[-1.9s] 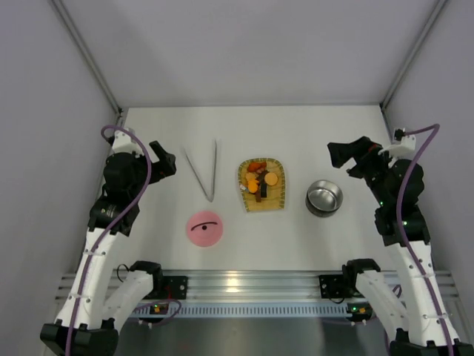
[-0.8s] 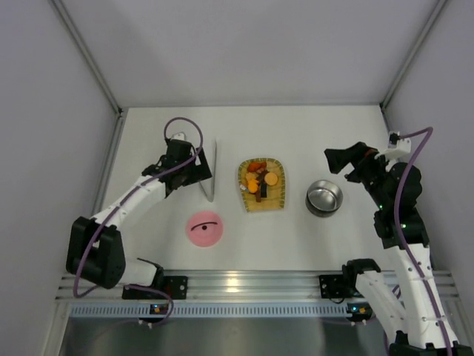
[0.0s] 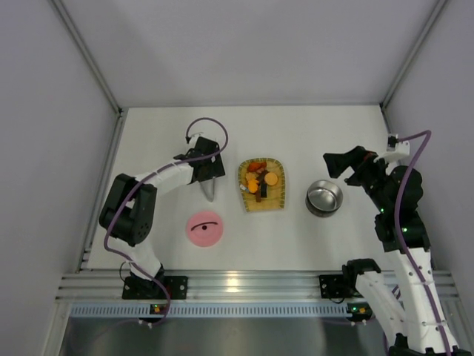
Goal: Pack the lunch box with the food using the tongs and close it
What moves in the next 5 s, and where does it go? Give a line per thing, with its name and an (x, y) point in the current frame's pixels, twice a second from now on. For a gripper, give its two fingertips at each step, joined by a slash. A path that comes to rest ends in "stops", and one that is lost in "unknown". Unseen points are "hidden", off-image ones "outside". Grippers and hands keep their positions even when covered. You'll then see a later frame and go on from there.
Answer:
metal tongs: (204, 171) (205, 171) (205, 167) (202, 155) (206, 157) (221, 177) (237, 197) (244, 205) (247, 207) (249, 207) (252, 202)
robot's left gripper: (196, 179)/(218, 173) (196, 180)/(215, 175) (198, 181)/(213, 177) (200, 173)/(213, 170) (201, 166)/(215, 164) (221, 178)/(236, 179) (233, 201)/(247, 206) (237, 210)/(250, 215) (239, 211)/(251, 216) (241, 211)/(252, 215) (245, 209)/(252, 212)
robot's right gripper: (326, 154)/(349, 158) (326, 158)/(349, 162) (326, 160)/(349, 166) (326, 161)/(349, 166) (326, 160)/(349, 166) (327, 160)/(351, 166) (328, 161)/(352, 167) stops

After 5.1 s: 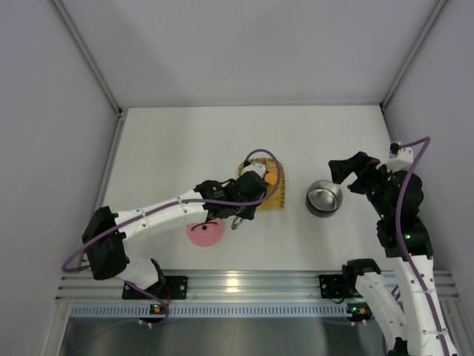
metal tongs: (253, 202) (271, 188) (296, 201) (300, 203) (291, 198) (251, 197) (244, 203) (244, 202) (246, 199) (263, 194) (282, 196)
black and white sushi piece: hidden (290, 168) (318, 187) (325, 194) (331, 201) stops
bright orange food piece: hidden hidden hidden hidden hidden hidden hidden hidden hidden (285, 174) (301, 180)
robot's left gripper: (245, 208)/(253, 211) (264, 190)/(272, 193) (289, 204)/(296, 207) (291, 204)/(302, 210) (284, 195)/(297, 202) (238, 198)/(252, 203) (232, 205)/(246, 210) (235, 206)/(247, 210) (237, 205)/(246, 208) (253, 193)/(262, 197) (280, 198)/(289, 203)
robot's right gripper: (331, 161)/(355, 167) (331, 162)/(354, 168) (334, 163)/(358, 170) (335, 164)/(360, 172) (336, 165)/(361, 172) (335, 164)/(360, 172) (335, 165)/(359, 172) (335, 165)/(359, 172) (335, 165)/(359, 172) (336, 164)/(361, 172) (338, 163)/(364, 171)

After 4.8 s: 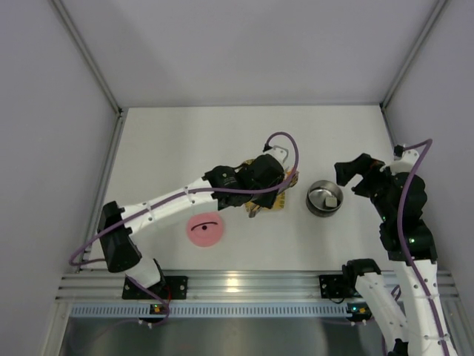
metal tongs: (274, 194) (291, 198) (298, 199) (272, 190) (252, 183) (249, 180) (249, 178) (250, 176) (255, 175) (289, 192) (299, 197)
bright orange food piece: (292, 177) (312, 184) (319, 196) (318, 202) stops
red sausage piece: hidden (256, 166) (256, 166) hidden hidden (257, 166) (259, 164) (262, 161) (270, 158) (312, 177) (322, 188)
robot's left gripper: (265, 195)/(274, 199) (291, 201)/(300, 206) (291, 200)/(303, 208) (268, 191)/(282, 197) (234, 185)/(248, 188) (237, 183)/(249, 186) (238, 183)/(248, 185) (239, 182)/(247, 184) (245, 177)/(254, 180) (284, 192)/(292, 197) (290, 198)/(299, 203)

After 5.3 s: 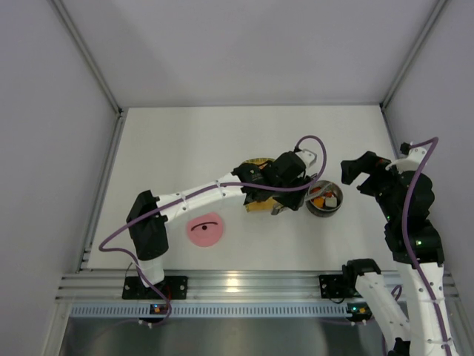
metal tongs: (300, 197) (279, 191) (254, 183) (256, 189) stops
robot's left gripper: (290, 197)/(302, 204) (282, 188)/(295, 196) (239, 184)/(254, 188) (241, 193)/(254, 198) (248, 196)/(261, 202) (250, 193)/(263, 198) (250, 194)/(262, 199) (251, 195)/(261, 200) (253, 194)/(260, 196) stops

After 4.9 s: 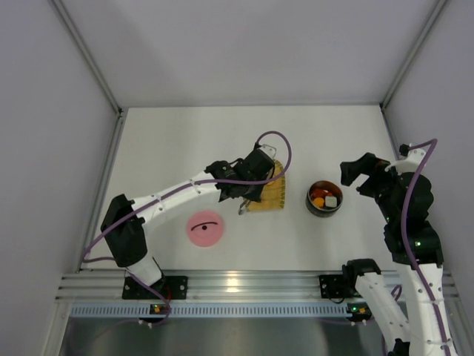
metal tongs: (258, 189) (260, 186) (261, 188) (261, 189) (261, 191) (267, 187) (284, 190) (300, 194) (304, 198) (304, 199) (303, 204)
round yellow-orange biscuit: (270, 176) hidden hidden hidden (274, 175) (283, 171) (308, 182) (326, 189) (328, 199) (326, 203) (324, 205)
robot's left gripper: (253, 192)/(258, 194) (249, 190)/(262, 195) (248, 191)/(261, 197) (250, 193)/(260, 198) (253, 196)/(259, 198) (261, 190)/(267, 193) (277, 193)/(282, 196) (293, 199)/(298, 202) (297, 200)/(306, 205) (297, 199)/(306, 204) (292, 206)/(300, 211)

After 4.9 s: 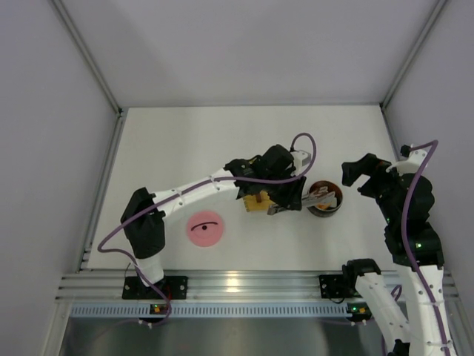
metal tongs: (302, 201) (304, 209) (303, 208) (303, 206) (301, 205) (300, 201) (299, 198) (293, 196) (262, 170) (252, 183) (252, 185)
robot's left gripper: (292, 204)/(301, 209) (294, 212)/(302, 217) (294, 215)/(301, 220) (295, 209)/(303, 214) (292, 207)/(300, 212) (291, 203)/(299, 208) (290, 199)/(298, 204) (289, 201)/(296, 206) (253, 173)/(265, 177) (237, 188)/(249, 193) (241, 191)/(252, 196)

